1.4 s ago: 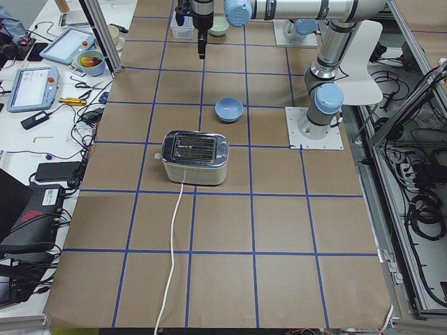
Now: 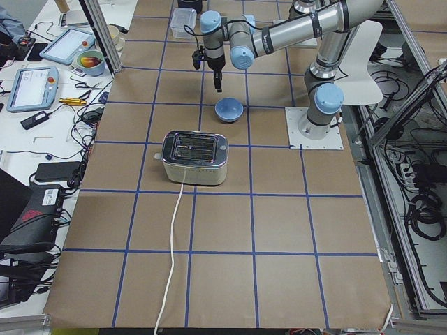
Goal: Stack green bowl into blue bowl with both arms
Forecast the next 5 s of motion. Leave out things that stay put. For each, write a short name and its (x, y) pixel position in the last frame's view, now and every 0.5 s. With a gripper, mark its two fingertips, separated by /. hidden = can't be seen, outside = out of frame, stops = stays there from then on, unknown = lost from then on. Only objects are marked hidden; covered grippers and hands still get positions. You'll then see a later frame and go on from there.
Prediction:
blue bowl: (229, 110) (227, 108) (225, 106) (222, 102) (215, 87) (208, 67) stops
green bowl: (218, 27) (218, 27) (218, 27) (218, 27) hidden hidden hidden hidden hidden hidden (207, 54)
left gripper: (219, 92)/(219, 87) (220, 94)/(220, 89) (221, 95)/(221, 92) (221, 94)/(221, 91) (214, 78)/(214, 75) (206, 59)/(206, 56) (199, 58)/(199, 55) (193, 59)/(193, 55) (193, 60)/(193, 55) (198, 59)/(198, 55) (202, 59)/(202, 55)
right gripper: outside outside outside (216, 21)/(216, 18) (216, 18)/(216, 15) (215, 11)/(215, 9) (213, 14)/(213, 11) (210, 17)/(210, 14) (209, 26)/(209, 23) (208, 39)/(208, 35) (207, 49)/(207, 45)

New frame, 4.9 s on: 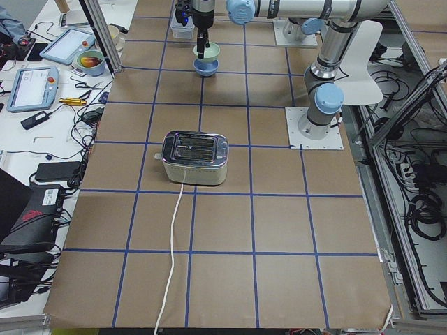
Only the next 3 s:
green bowl: (207, 52) (206, 57) (206, 62) stops
right gripper: (207, 47)/(207, 44) (206, 51)/(206, 47) (205, 55)/(205, 51) (206, 45)/(206, 41) (206, 37)/(206, 33) (206, 33)/(206, 29) (207, 30)/(207, 26)

